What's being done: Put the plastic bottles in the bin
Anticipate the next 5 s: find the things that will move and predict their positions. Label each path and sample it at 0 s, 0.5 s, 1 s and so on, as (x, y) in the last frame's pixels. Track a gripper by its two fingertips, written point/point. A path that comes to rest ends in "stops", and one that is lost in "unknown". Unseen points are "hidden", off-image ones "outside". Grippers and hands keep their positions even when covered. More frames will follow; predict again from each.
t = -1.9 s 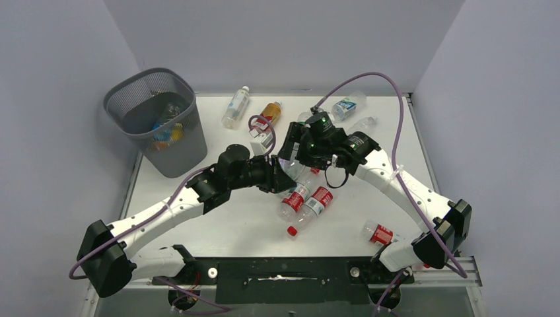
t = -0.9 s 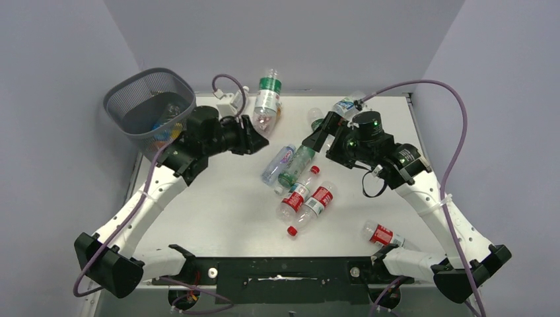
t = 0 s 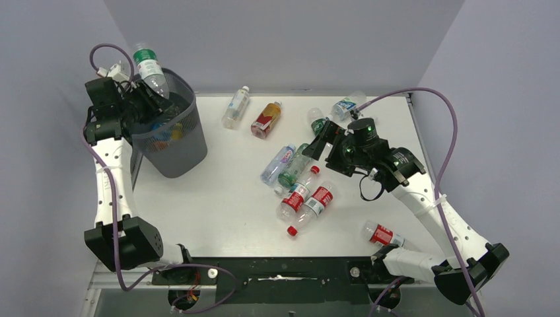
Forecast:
clear bottle with green and white label: (152, 75) (163, 128) (171, 133) stops
red-capped bottle with red label 1: (395, 242) (395, 242) (395, 242) (395, 242) (395, 242) (395, 242) (395, 242) (398, 242) (388, 239) (368, 228) (346, 210)
robot's left gripper: (164, 107)/(172, 103) (144, 106)/(164, 91) (206, 106)/(229, 102) (286, 173)/(304, 188) (331, 203)/(343, 226) (379, 208)/(384, 235) (378, 217)/(381, 243) (374, 224)/(376, 247) (364, 225)/(368, 242) (338, 220)/(345, 237) (321, 206)/(331, 222)
robot's right gripper: (303, 152)/(326, 164) (304, 153)/(327, 165) (324, 151)/(347, 167) (361, 143)/(382, 166) (367, 109)/(386, 129) (335, 115)/(355, 130) (330, 122)/(351, 135) (328, 128)/(349, 140) (332, 153)/(351, 164) (333, 152)/(351, 161) (333, 144)/(351, 153)

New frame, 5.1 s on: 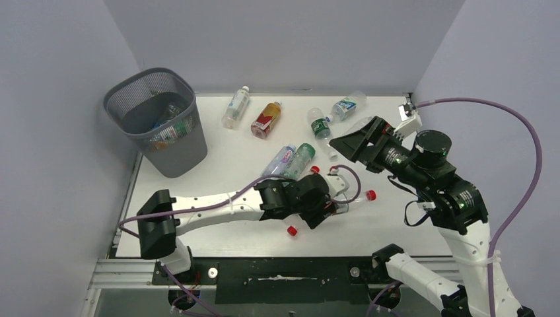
red-capped bottle with red label 1: (340, 205) (305, 174) (287, 160) (280, 141) (273, 112) (197, 78) (161, 93) (153, 127) stops
robot's left gripper: (311, 202)/(322, 217) (273, 177)/(287, 188) (257, 171)/(273, 180) (259, 172)/(275, 179) (251, 135)/(269, 140) (187, 95)/(205, 93) (144, 111)/(167, 101) (135, 121)/(161, 108) (192, 115)/(218, 110) (231, 147)/(257, 148) (232, 157)/(258, 159)
robot's right gripper: (331, 140)/(349, 149) (321, 122)/(340, 133) (323, 118)/(342, 131) (330, 137)/(349, 150) (330, 146)/(349, 158) (318, 161)/(337, 170) (315, 169)/(334, 178) (318, 168)/(337, 178) (321, 173)/(342, 185) (321, 188)/(343, 202) (317, 187)/(338, 201)

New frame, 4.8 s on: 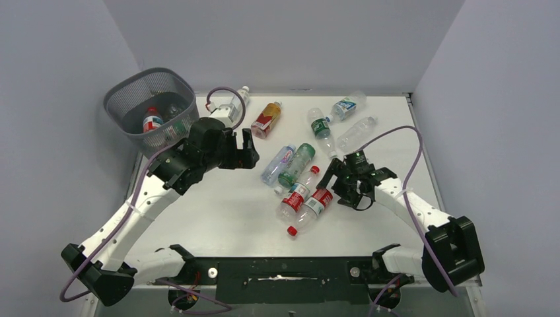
red-capped bottle with red label 2: (313, 208) (313, 208) (314, 208) (319, 199) (325, 191) (321, 188) (318, 189) (300, 168) (276, 139) (210, 97) (146, 71)
robot's left gripper: (232, 155)/(258, 156) (235, 162)/(261, 163) (260, 176)/(285, 182) (273, 186)/(297, 195) (286, 191)/(308, 203) (298, 197)/(319, 211) (305, 197)/(321, 207) (306, 193)/(321, 202) (272, 157)/(288, 162) (208, 99)/(226, 99) (138, 82)/(156, 76)
robot's right gripper: (318, 187)/(339, 201) (317, 186)/(336, 199) (321, 186)/(335, 196) (329, 181)/(342, 189) (329, 168)/(343, 174) (321, 166)/(334, 171) (317, 165)/(330, 170) (313, 163)/(333, 171) (327, 151)/(349, 160) (327, 158)/(348, 168) (325, 163)/(346, 173)

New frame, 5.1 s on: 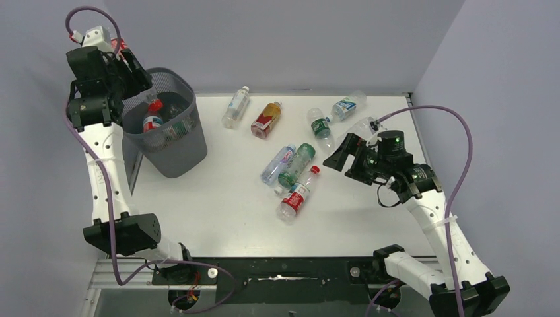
red-capped bottle with red label 2: (136, 72) (163, 108) stops
red-capped bottle with red label 3: (297, 194) (297, 194) (297, 194) (297, 194) (297, 194) (297, 194) (297, 194) (297, 194) (297, 194) (299, 195) (303, 165)
robot's left gripper: (131, 83)/(150, 76) (126, 93)/(153, 81) (155, 89)/(182, 81) (229, 123)/(256, 126) (255, 156)/(281, 165) (274, 178)/(297, 191) (280, 189)/(301, 204) (285, 194)/(304, 208) (285, 201)/(302, 213) (286, 203)/(299, 213) (289, 177)/(303, 186)
robot's right gripper: (324, 163)/(345, 173) (322, 164)/(343, 174) (320, 166)/(340, 176) (319, 173)/(339, 184) (322, 178)/(342, 189) (324, 178)/(344, 190) (325, 178)/(345, 190) (326, 181)/(346, 193) stops

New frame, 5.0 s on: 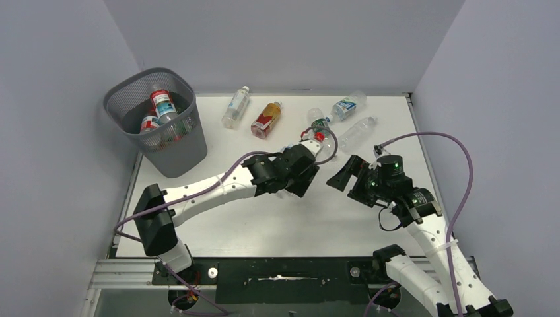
red-capped bottle with red label 3: (303, 165) (265, 119) (205, 90) (153, 92) (146, 100) (150, 102) stops
robot's left gripper: (288, 176)/(303, 186) (252, 133)/(268, 139) (180, 85)/(200, 85) (136, 85)/(156, 80) (128, 94)/(156, 84) (175, 85)/(204, 81) (227, 103)/(256, 106) (264, 144)/(289, 154) (283, 163)/(305, 175) (286, 171)/(306, 183) (286, 176)/(305, 188)

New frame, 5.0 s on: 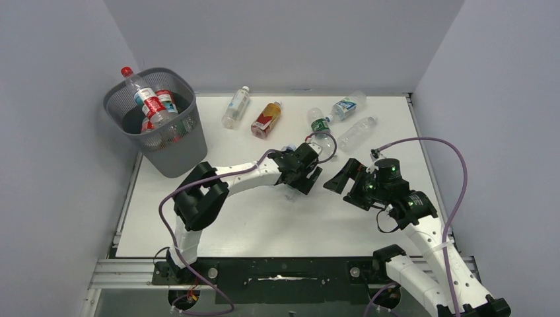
red-capped bottle with red label 3: (150, 102) (150, 102) (150, 102) (150, 102) (150, 102) (150, 104) (151, 105) (147, 106) (132, 110) (124, 112) (123, 109)
green tea bottle with white cap: (302, 171) (303, 171) (308, 147) (250, 97) (179, 65) (149, 67) (171, 90) (174, 96) (163, 103) (158, 105) hidden
gray mesh bin: (157, 122) (157, 122) (157, 122) (157, 122) (157, 122) (157, 122) (157, 122) (156, 124) (146, 131) (141, 134) (140, 132)
robot's left gripper: (286, 176)/(305, 188) (289, 178)/(302, 186) (288, 159)/(302, 167) (243, 113)/(261, 116) (169, 83)/(189, 79) (146, 86)/(164, 81) (153, 101)/(178, 94) (163, 115)/(190, 109) (176, 121)/(191, 119) (172, 119)/(198, 115) (165, 108)/(177, 107)

